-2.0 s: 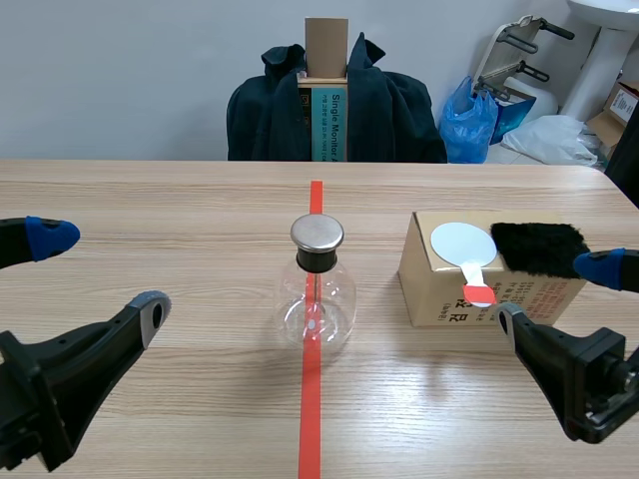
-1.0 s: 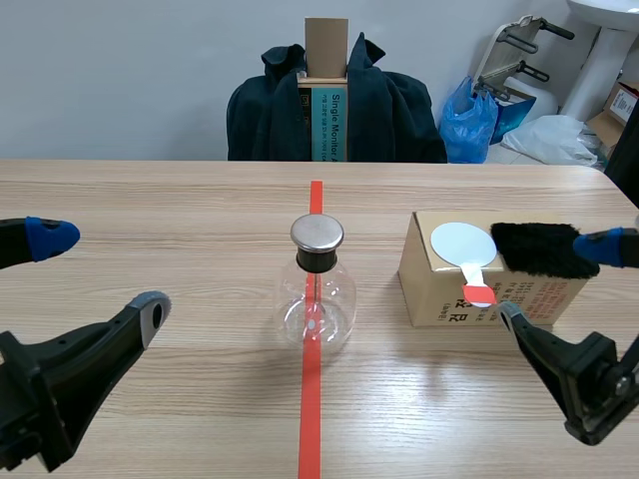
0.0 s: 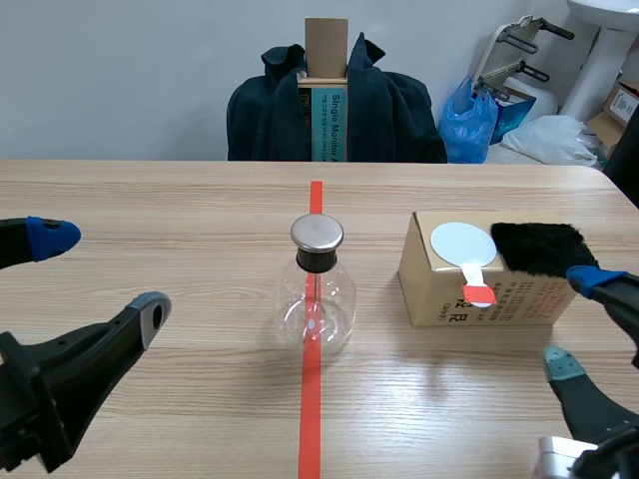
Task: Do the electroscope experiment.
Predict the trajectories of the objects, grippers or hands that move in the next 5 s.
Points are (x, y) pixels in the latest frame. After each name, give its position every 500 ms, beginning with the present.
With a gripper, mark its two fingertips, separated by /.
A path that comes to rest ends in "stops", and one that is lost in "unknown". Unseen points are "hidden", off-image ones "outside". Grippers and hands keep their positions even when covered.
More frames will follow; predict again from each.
white plastic paddle with red tape: (467, 257) (467, 257) (467, 257) (467, 256) (490, 204) (571, 20) hidden hidden hidden hidden hidden
robot's left gripper: (72, 239)/(154, 295) (72, 239)/(154, 295) (72, 239)/(154, 295) (72, 239)/(154, 295) (72, 239)/(154, 295) (106, 287)/(132, 309) (142, 286)/(142, 286) (233, 322)/(233, 322) (252, 316)/(252, 316) stops
robot's right gripper: (551, 350)/(583, 277) (492, 344)/(518, 281) (467, 303)/(493, 241) (477, 282)/(483, 267) (483, 266)/(483, 265) outside outside outside outside outside outside

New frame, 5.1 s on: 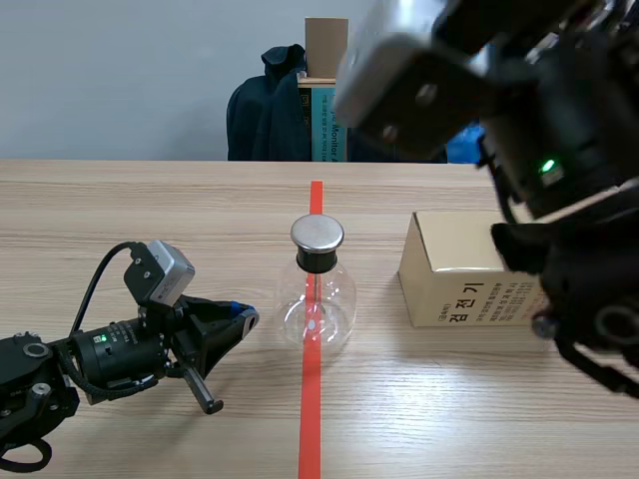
white plastic paddle with red tape: hidden (327, 118) (341, 191) (350, 215) (333, 229) (309, 241) (321, 236) (358, 218) (401, 206) (386, 209) (344, 224)
robot's right gripper: outside (352, 171)/(353, 169) (374, 226)/(374, 224) (378, 241)/(378, 240) (361, 249)/(361, 248) (344, 261)/(344, 260) (350, 257)/(350, 256) (390, 236)/(390, 235) (426, 225)/(427, 224) (408, 229)/(409, 228) (360, 251)/(360, 250)

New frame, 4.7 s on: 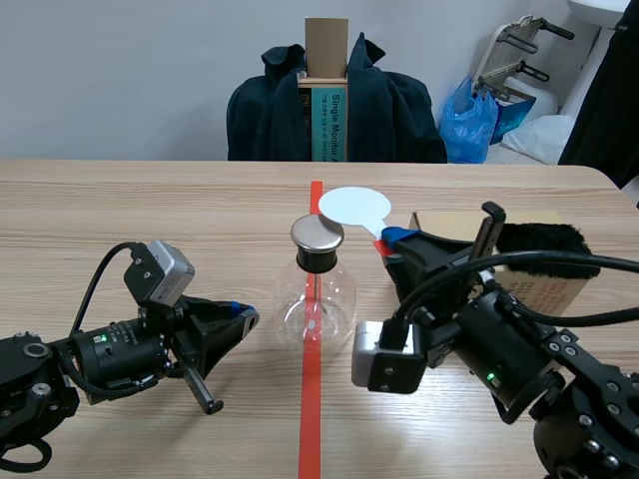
white plastic paddle with red tape: (360, 217) (332, 229) (319, 235) (347, 223) (412, 214) (504, 198) (637, 104) hidden hidden (577, 258) (543, 266)
robot's left gripper: (252, 315)/(252, 315) (252, 315)/(252, 315) (252, 315)/(252, 315) (252, 315)/(252, 315) (252, 315)/(252, 315) (252, 315)/(252, 315) (185, 324)/(185, 324) (55, 280)/(73, 362) (50, 272)/(69, 353) (49, 269)/(72, 349) (46, 265)/(73, 343)
robot's right gripper: (388, 237)/(388, 235) (353, 256)/(353, 254) (350, 258)/(350, 256) (373, 243)/(373, 242) (428, 224)/(428, 223) (523, 228)/(524, 226) outside outside outside (605, 269)/(606, 268) (553, 300)/(554, 299)

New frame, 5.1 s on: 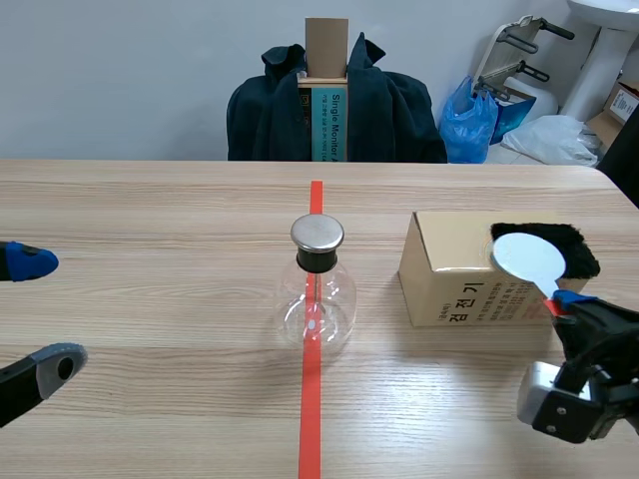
white plastic paddle with red tape: (534, 268) (568, 270) (562, 271) (552, 271) (556, 265) (525, 271) (551, 261) hidden hidden hidden hidden
robot's left gripper: (46, 265)/(73, 343) (42, 257)/(72, 333) (39, 252)/(73, 327) (39, 253)/(73, 328) (40, 256)/(74, 332) (41, 258)/(75, 333) (41, 259)/(76, 333) (41, 259)/(76, 333) (42, 261)/(78, 335) (171, 280)/(171, 280) (221, 293)/(221, 293)
robot's right gripper: (566, 298)/(567, 297) (585, 304)/(586, 303) (555, 304)/(556, 303) (568, 305)/(568, 303) (574, 297)/(575, 296) (546, 305)/(547, 304) (571, 290)/(571, 289) outside outside outside outside

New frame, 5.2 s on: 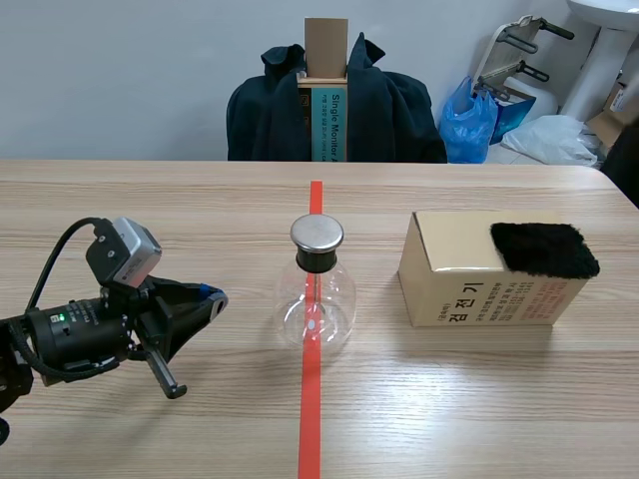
white plastic paddle with red tape: hidden hidden (351, 140) (360, 179) (363, 211) (345, 217) (328, 223) (317, 228) (342, 219) (385, 200) (382, 204)
robot's left gripper: (222, 299)/(222, 299) (223, 302)/(223, 302) (230, 304)/(230, 304) (231, 301)/(231, 301) (231, 301)/(231, 301) (238, 304)/(238, 304) (241, 301)/(241, 301) (235, 311)/(235, 311) (247, 310)/(247, 310) stops
robot's right gripper: outside outside (376, 164)/(377, 162) (377, 211)/(378, 210) (388, 235)/(388, 234) (365, 241)/(366, 240) (342, 250)/(342, 248) (347, 253)/(347, 251) (370, 239)/(370, 238) (407, 221)/(408, 220) (396, 228)/(396, 227)

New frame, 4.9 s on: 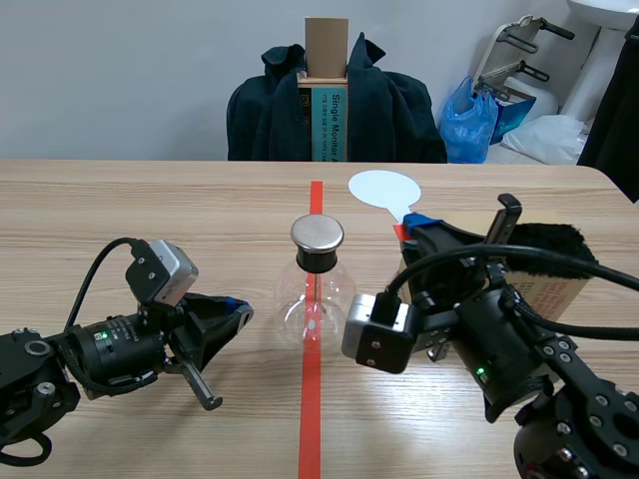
white plastic paddle with red tape: (389, 201) (350, 217) (325, 229) (360, 219) (395, 209) (379, 212) (335, 224) (321, 229) stops
robot's right gripper: (406, 223)/(407, 222) (358, 249)/(358, 248) (350, 254)/(350, 252) (370, 244)/(371, 242) (412, 231)/(413, 229) (403, 233)/(404, 231) (356, 251)/(356, 249) (352, 253)/(352, 251) (353, 252)/(353, 251) (353, 252)/(353, 251) (357, 250)/(358, 249)

